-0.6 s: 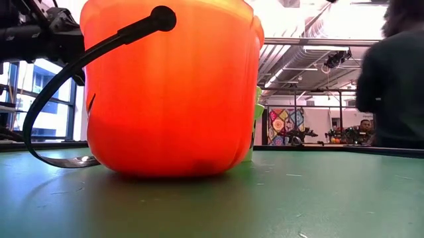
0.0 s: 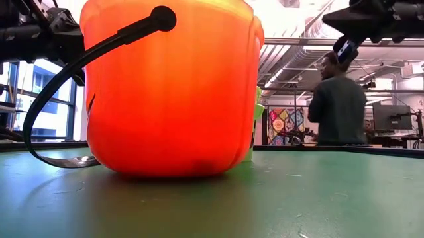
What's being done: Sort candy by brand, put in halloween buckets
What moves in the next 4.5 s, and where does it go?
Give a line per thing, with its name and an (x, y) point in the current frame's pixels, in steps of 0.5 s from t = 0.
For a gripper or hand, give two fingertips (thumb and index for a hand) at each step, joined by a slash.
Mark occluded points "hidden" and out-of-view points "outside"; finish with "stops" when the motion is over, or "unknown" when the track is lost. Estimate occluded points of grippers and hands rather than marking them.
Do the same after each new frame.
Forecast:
orange jack-o'-lantern bucket: hidden hidden hidden hidden (381, 120) (331, 120) (339, 118) (350, 110) (360, 101) (371, 92)
purple bucket: hidden hidden hidden (405, 122) (358, 105) (374, 100) (390, 94) (398, 97) (404, 102) (410, 106)
pink bucket: hidden hidden hidden (412, 129) (380, 111) (411, 107) (421, 102) hidden hidden hidden
hand on the right: outside outside outside outside (368, 91)/(373, 99) (394, 81)/(400, 89) outside outside outside outside
robot's left gripper: (109, 28)/(109, 28) (109, 28)/(109, 28) (109, 28)/(109, 28) (109, 28)/(109, 28) (104, 17)/(104, 17) (105, 19)/(104, 19) stops
robot's right gripper: (324, 21)/(324, 21) (338, 32)/(338, 32) (328, 81)/(328, 81) (332, 98)/(332, 98) (334, 52)/(334, 52) (334, 53)/(334, 53) (334, 59)/(334, 59) stops

